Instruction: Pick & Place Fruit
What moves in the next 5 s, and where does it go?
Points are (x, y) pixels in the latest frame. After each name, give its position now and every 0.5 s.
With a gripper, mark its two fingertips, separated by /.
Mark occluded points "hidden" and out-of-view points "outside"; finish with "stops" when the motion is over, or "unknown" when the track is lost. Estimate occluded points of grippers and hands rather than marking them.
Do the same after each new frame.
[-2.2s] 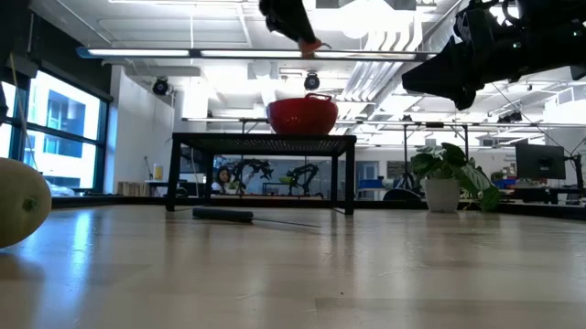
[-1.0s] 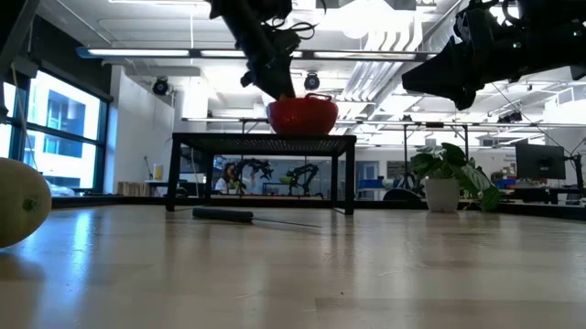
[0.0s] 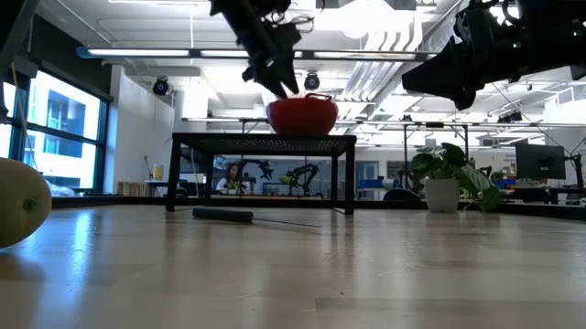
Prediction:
robot's left gripper: (286, 98)/(296, 93) (288, 73)/(292, 70) (257, 57)/(256, 56) (185, 37)/(185, 37) (85, 7)/(85, 7) outside (54, 42)/outside (61, 49)/outside (49, 91)/outside (27, 162)/outside (36, 164)/outside
robot's right gripper: (402, 78)/(403, 84) (402, 78)/(403, 84) (402, 78)/(403, 85) (402, 81)/(403, 87) (403, 83)/(404, 90) (403, 88)/(405, 96) (405, 97)/(408, 104) (405, 97)/(408, 104) (405, 97)/(408, 105) (407, 101)/(409, 108) (408, 105)/(410, 112)

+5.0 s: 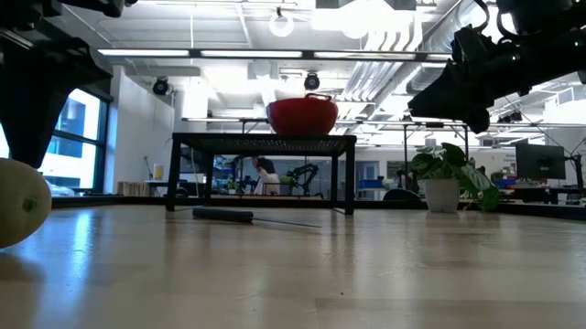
yellow melon: (9, 202) (9, 202) (9, 202) (11, 202) (13, 202) (41, 182) (141, 111) (236, 48) (257, 45) (277, 42) (286, 62)
robot's left gripper: (36, 164)/outside (50, 162)/outside (46, 175)/outside (25, 221)/outside (16, 222)/outside (40, 218)/outside (168, 127)/(146, 124) (263, 49)/(273, 37) (278, 51)/(291, 41) (280, 54)/(293, 43) (299, 75)/(313, 67)

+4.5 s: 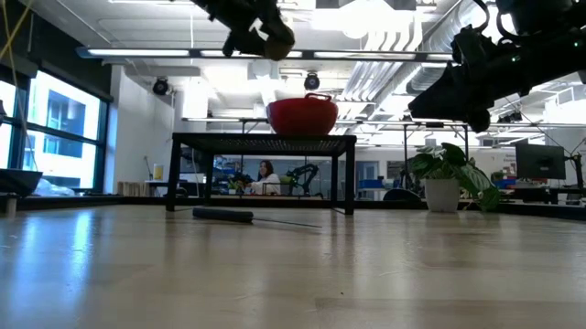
yellow melon: (277, 42) (286, 62) (294, 82) (300, 98) (300, 101) (300, 103) stops
robot's left gripper: (280, 54)/(293, 43) (299, 75)/(313, 67) (290, 86)/(305, 78) (297, 104)/(312, 96) (295, 105)/(310, 98) (297, 105)/(312, 97) (297, 105)/(311, 98) (296, 112)/(315, 103) (295, 97)/(317, 83) (290, 71)/(309, 50) (279, 62)/(290, 42)

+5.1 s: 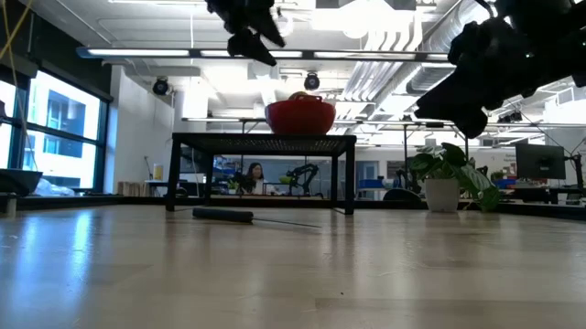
black-handled knife: (249, 218) (249, 218) (249, 218) (249, 218) (248, 217) (245, 217) (243, 217) (238, 217) (233, 217) stops
robot's left gripper: (277, 63)/(285, 46) (252, 59)/(248, 52) (233, 120)/(229, 118) (231, 145)/(227, 145) (224, 190)/(221, 192) (226, 200)/(224, 203) (211, 206)/(209, 209) (213, 206)/(211, 207) (236, 178)/(240, 175) (228, 177)/(234, 174) (227, 179)/(239, 175)

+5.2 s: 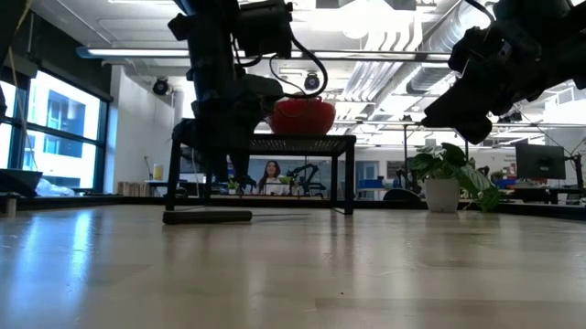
black-handled knife: (231, 217) (231, 217) (231, 217) (231, 217) (229, 216) (227, 216) (247, 162) (274, 65) (262, 47) (240, 86) (227, 127)
robot's left gripper: (226, 179)/(243, 175) (225, 189)/(242, 184) (227, 189)/(244, 184) (223, 204)/(241, 202) (218, 225)/(232, 226) (219, 227)/(222, 227) (248, 177)/(251, 176) (279, 63)/(282, 59) (259, 52)/(262, 50) (241, 79)/(244, 78) (227, 127)/(231, 127)

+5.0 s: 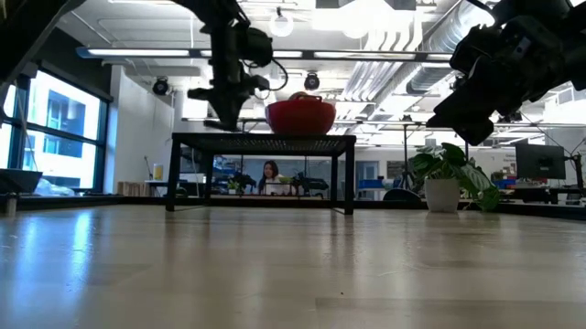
robot's left gripper: (227, 127)/(231, 127) (234, 133)/(238, 132) (228, 142)/(232, 142) (227, 143)/(240, 141) (236, 125)/(251, 122) (233, 113)/(239, 111) (251, 110)/(251, 110) (279, 93)/(279, 93) (330, 41)/(330, 41) (349, 10)/(349, 10) (338, 21)/(338, 21)
robot's right gripper: (433, 112)/(429, 122) (433, 112)/(429, 121) (433, 112)/(429, 121) (433, 112)/(429, 121) (433, 112)/(429, 121) (433, 112)/(429, 121) (422, 117)/(420, 124) (421, 117)/(421, 117) (420, 110)/(420, 110) (418, 109)/(418, 109) (422, 95)/(422, 95)

